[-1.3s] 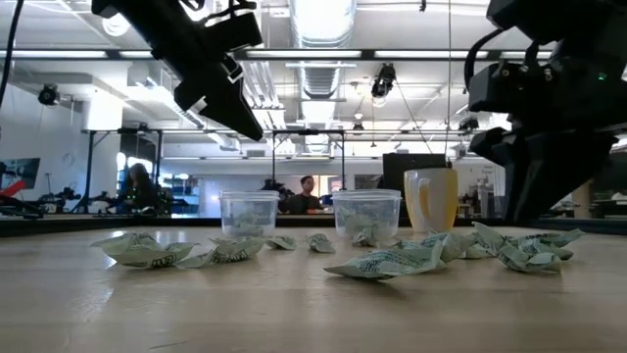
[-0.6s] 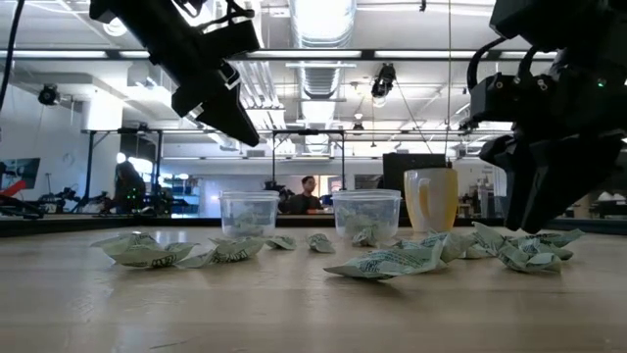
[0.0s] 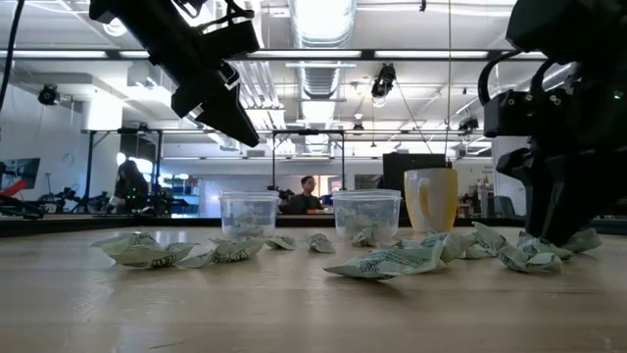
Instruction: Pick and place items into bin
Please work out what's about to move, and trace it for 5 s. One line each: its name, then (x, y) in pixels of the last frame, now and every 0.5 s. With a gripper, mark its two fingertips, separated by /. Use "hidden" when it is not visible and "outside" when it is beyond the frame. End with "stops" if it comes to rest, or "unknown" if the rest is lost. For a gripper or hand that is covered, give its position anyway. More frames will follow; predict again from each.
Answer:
crumpled pale green packet: (568, 241) (522, 211) (476, 180) (429, 153) (389, 145) (371, 159) (368, 186) (366, 199) (365, 212) (364, 217) (364, 217)
robot's left gripper: (252, 137)/(252, 141) (253, 137)/(253, 141) (253, 137)/(253, 141) (253, 137)/(253, 141) (253, 137)/(253, 141) (252, 139)/(252, 143) (252, 139)/(252, 143) (251, 138)/(248, 141) (234, 137)/(224, 137) (242, 187)/(232, 190) (246, 212)/(238, 216)
robot's right gripper: (546, 245)/(534, 243) (540, 242)/(538, 242) (499, 207)/(499, 207) (416, 145)/(416, 145) (378, 140)/(378, 140) (361, 164)/(361, 164) (362, 176)/(362, 175) (360, 166)/(359, 161) (366, 166)/(361, 163) (394, 158)/(385, 157) (429, 100)/(418, 102)

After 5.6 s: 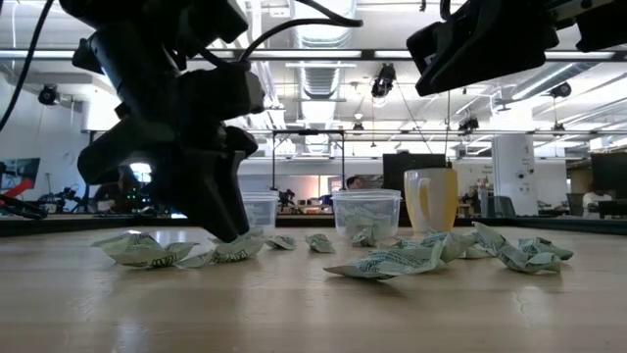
crumpled pale green packet: (238, 241) (238, 241) (237, 241) (238, 232) (244, 210) (249, 187) (251, 191) (249, 218) stops
robot's left gripper: (240, 229)/(231, 234) (239, 230)/(230, 235) (236, 240)/(227, 245) (232, 240)/(231, 240) (241, 169)/(240, 169) (248, 154)/(248, 154) (248, 171)/(247, 173) (250, 160)/(250, 167) (253, 138)/(252, 144) (255, 131)/(254, 137) (254, 132)/(253, 137)
robot's right gripper: (434, 89)/(424, 91) (434, 90)/(425, 92) (437, 94)/(428, 96) (436, 94)/(428, 96) (436, 94)/(428, 96) (436, 94)/(427, 96) (436, 95)/(428, 97) (455, 132)/(446, 134) (473, 187)/(467, 187) (483, 204)/(469, 202) (487, 209)/(474, 208)

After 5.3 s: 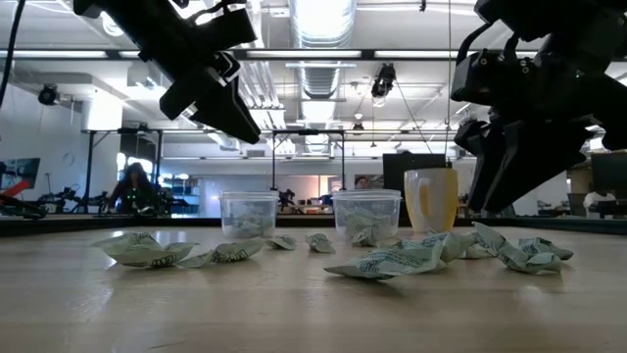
crumpled pale green packet: (477, 244) (477, 244) (477, 244) (477, 244) (477, 244) (477, 244) (477, 244) (477, 244) (477, 244) (476, 245) (467, 233)
robot's right gripper: (487, 209)/(474, 208) (487, 209)/(475, 208) (487, 209)/(475, 208) (487, 209)/(476, 208) (484, 206)/(473, 206) (483, 206)/(473, 205) (482, 206)/(473, 205) (480, 209)/(471, 209) (483, 215)/(472, 215) (487, 223)/(471, 222) (481, 250)/(466, 245)

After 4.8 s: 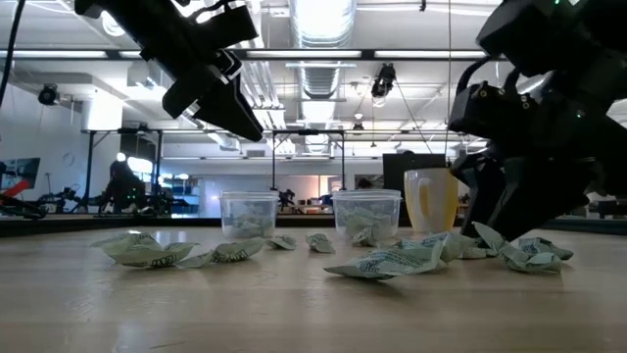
crumpled pale green packet: (474, 246) (456, 213) (439, 180) (410, 152) (380, 141) (373, 155) (370, 187) (370, 208) stops
robot's left gripper: (257, 130)/(256, 136) (256, 132)/(254, 137) (256, 131)/(255, 137) (257, 130)/(256, 135) (257, 129)/(256, 135) (259, 128)/(258, 133) (258, 128)/(258, 133) (258, 128)/(258, 133) (262, 117)/(260, 122) (249, 119)/(238, 117) (157, 146)/(133, 141)
robot's right gripper: (483, 250)/(465, 245) (480, 245)/(472, 243) (469, 200)/(469, 200) (398, 132)/(398, 132) (382, 139)/(382, 139) (376, 161)/(376, 161) (372, 169)/(372, 169) (362, 143)/(364, 141) (406, 106)/(394, 111) (470, 139)/(453, 145) (482, 162)/(469, 165)

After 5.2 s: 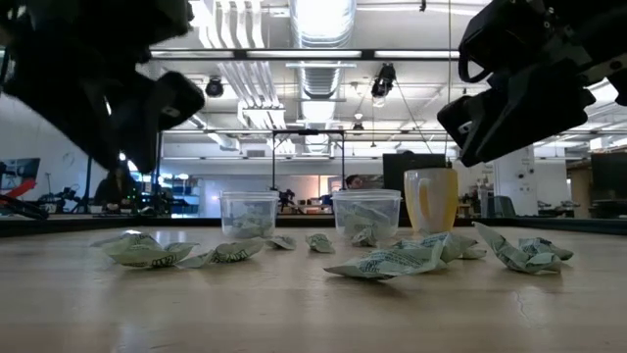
crumpled pale green packet: (125, 243) (128, 243) (131, 243) (130, 239) (192, 174) (225, 161) (246, 166) (258, 177) (255, 197) (253, 214) (253, 214)
robot's left gripper: (147, 171)/(121, 167) (145, 226)/(121, 230) (140, 236)/(117, 241) (127, 241)/(126, 242) (185, 177)/(184, 177) (226, 152)/(226, 152) (242, 162)/(242, 162) (251, 167)/(251, 167) (247, 166)/(247, 172) (251, 129)/(251, 132) (251, 105)/(250, 106)
robot's right gripper: (478, 158)/(467, 161) (476, 157)/(466, 160) (477, 157)/(466, 160) (476, 156)/(466, 159) (476, 157)/(466, 160) (476, 156)/(466, 159) (475, 156)/(465, 159) (474, 157)/(464, 160) (472, 158)/(462, 161) (464, 193)/(454, 194) (434, 181)/(423, 180)

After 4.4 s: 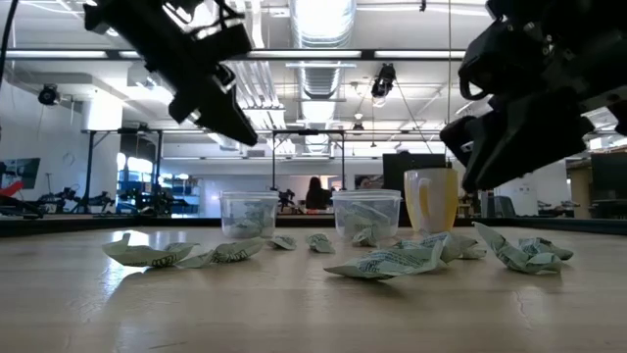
crumpled pale green packet: (427, 244) (427, 244) (427, 244) (427, 244) (427, 244) (427, 244) (427, 244) (427, 244) (427, 244) (428, 236) (429, 227)
robot's left gripper: (251, 136)/(251, 140) (249, 111)/(249, 113) (250, 99)/(250, 100) (250, 99)/(250, 100) (250, 100)/(249, 101) (250, 100)/(249, 102) (251, 100)/(250, 101) (251, 100)/(250, 101) (250, 101)/(250, 101) stops
robot's right gripper: (476, 187)/(467, 189) (435, 192)/(425, 191) (426, 151)/(415, 152) (426, 153)/(417, 153) (426, 153)/(418, 153) (425, 153)/(418, 153) (425, 153)/(418, 153) (426, 171)/(420, 171) (432, 215)/(420, 214) (437, 242)/(423, 240) (429, 237)/(422, 236)

